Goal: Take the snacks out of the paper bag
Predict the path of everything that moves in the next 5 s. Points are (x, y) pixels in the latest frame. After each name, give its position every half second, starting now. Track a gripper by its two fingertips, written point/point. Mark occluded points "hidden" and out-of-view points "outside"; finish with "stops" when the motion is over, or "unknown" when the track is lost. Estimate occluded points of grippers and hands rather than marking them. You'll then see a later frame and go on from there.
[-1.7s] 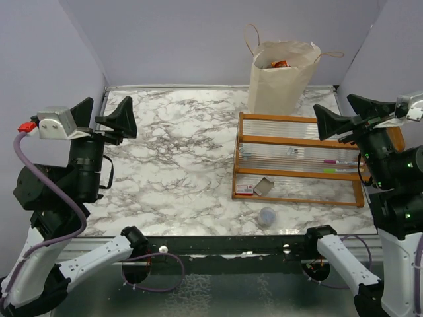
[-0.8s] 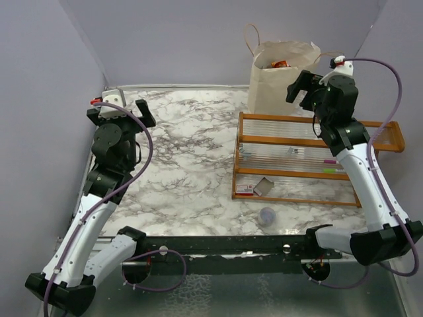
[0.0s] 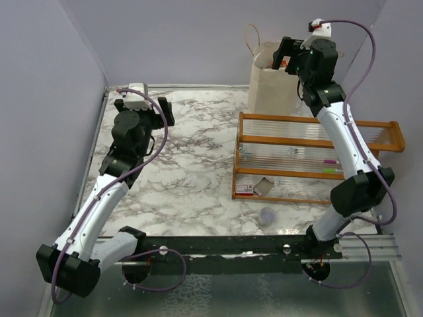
paper bag: (280, 78) (280, 78) (280, 78) (280, 78) (280, 78) (280, 78) (275, 77) (254, 81) (229, 90) stops
orange Fox's candy bag: (279, 68) (279, 68) (279, 68) (279, 68) (279, 68) hidden (272, 68) (250, 72) (225, 81) stops
robot's left gripper: (143, 103)/(170, 103) (177, 84)/(200, 84) (166, 95)/(190, 96) (163, 101)/(188, 103) (163, 102)/(188, 103) (163, 105)/(188, 107) (157, 108)/(182, 109) (152, 110)/(178, 110) (144, 111)/(171, 110) (144, 116)/(171, 114) (143, 111)/(170, 109)
robot's right gripper: (275, 53)/(301, 56) (284, 43)/(307, 49) (280, 39)/(300, 49) (282, 42)/(304, 48) (250, 52)/(269, 51) (240, 45)/(253, 41) (226, 49)/(227, 48) (197, 66)/(198, 66) (168, 92)/(173, 88) (191, 66)/(216, 54) (258, 43)/(281, 47)

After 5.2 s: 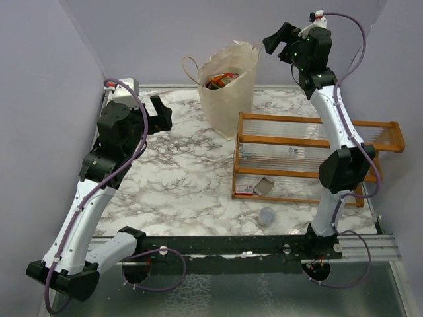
paper bag: (228, 90) (228, 90) (228, 90) (228, 90) (228, 90) (227, 90) (227, 90) (225, 90) (223, 90) (221, 93) (213, 106)
orange Fox's candy bag: (223, 81) (223, 81) (223, 81) (223, 81) (223, 81) (221, 82) (220, 83) (221, 84) (222, 85) (221, 88) (204, 106)
small light green packet: hidden hidden hidden hidden hidden hidden hidden hidden (211, 96) (211, 99) (208, 116)
dark green snack bag: hidden hidden hidden hidden hidden hidden hidden hidden (235, 79) (232, 87) (221, 99)
robot's left gripper: (143, 111)/(170, 109) (141, 111)/(168, 109) (140, 113)/(167, 110) (140, 116)/(167, 112) (140, 116)/(166, 113) (142, 117)/(169, 114) (145, 118)/(171, 115) (146, 118)/(172, 115) (147, 118)/(172, 115) (155, 118)/(179, 115) (160, 122)/(183, 119)
robot's right gripper: (264, 40)/(283, 48) (257, 45)/(269, 54) (256, 33)/(263, 42) (258, 32)/(261, 37) (258, 30)/(258, 31) (260, 30)/(260, 31) (263, 30)/(263, 30) (277, 29)/(278, 29) (243, 37)/(243, 37) (223, 66)/(223, 66) (205, 85)/(205, 84)

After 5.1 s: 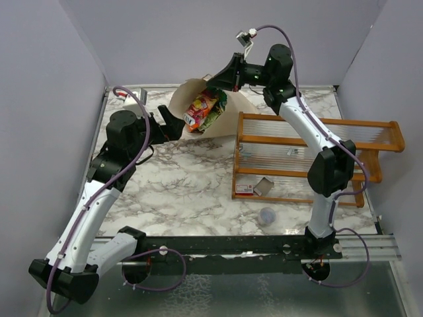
paper bag: (211, 110) (212, 120) (213, 120) (214, 120) (213, 119) (212, 118) stops
orange Fox's candy bag: (200, 110) (199, 122) (199, 123) (200, 127) (195, 125) (189, 123) (177, 123) (153, 121) (130, 120) (122, 124) (123, 124)
small light green packet: (208, 120) (208, 128) (208, 128) hidden hidden hidden (200, 129) stops
robot's left gripper: (161, 124)/(184, 121) (177, 125)/(194, 125) (190, 126)/(206, 128) (194, 124)/(210, 126) (195, 127)/(201, 128) (192, 124)/(194, 124) (169, 128)/(170, 128) (121, 112)/(123, 111) (125, 116)/(126, 116) (123, 124)/(124, 124) (115, 117)/(135, 114)
robot's right gripper: (205, 84)/(205, 84) (206, 86)/(206, 86) (206, 82)/(206, 82) (206, 80)/(206, 80) (207, 80)/(207, 80) (212, 79)/(212, 79) (214, 78)/(214, 78) stops

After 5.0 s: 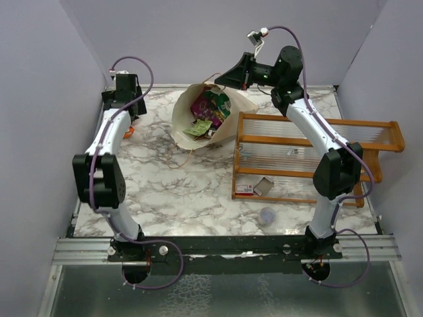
small light green packet: (198, 129) (198, 129) (198, 129) (199, 129) (200, 128) (200, 127) (193, 119) (152, 114) (122, 117) hidden hidden
robot's left gripper: (115, 115)/(136, 111) (142, 147)/(162, 140) (186, 137)/(203, 138) (194, 137)/(204, 128) (196, 142)/(203, 134) (198, 133)/(199, 131) (192, 126)/(192, 126) (159, 123)/(159, 122) (118, 136)/(118, 135) (111, 149)/(112, 149) (117, 156)/(117, 156)

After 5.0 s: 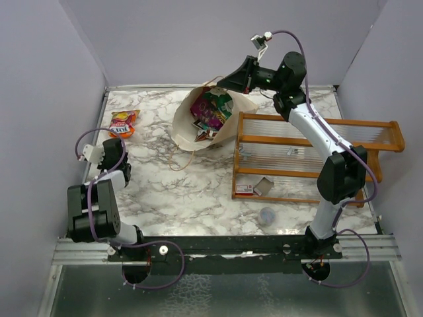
dark green snack bag: (221, 103) (221, 103) (221, 104) (222, 105) (223, 107) (224, 109) (225, 110) (225, 110) (223, 109) (210, 113) (186, 120)
robot's left gripper: (117, 156)/(117, 156) (118, 162)/(120, 151) (120, 160)/(124, 139) (166, 126)/(178, 120) (206, 123)/(216, 123) (210, 121)/(217, 119) (214, 112)/(223, 108) (216, 109)/(227, 103) (222, 106)/(223, 106) (206, 107)/(207, 107) (186, 112)/(187, 112)

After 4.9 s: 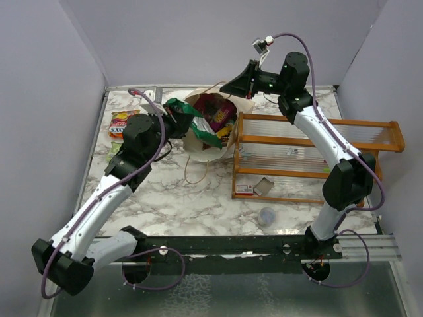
dark green snack bag: (194, 122) (148, 111) (129, 127) (152, 102) (162, 100) (160, 118) (159, 122) stops
robot's left gripper: (192, 114)/(192, 114) (145, 95)/(145, 95) (132, 110)/(133, 110) (145, 83)/(145, 83) (157, 95)/(157, 95) (155, 125)/(155, 125) (153, 132)/(157, 127) (152, 143)/(162, 134) (196, 133)/(208, 136) (214, 134)/(223, 138) (215, 133)/(226, 138)

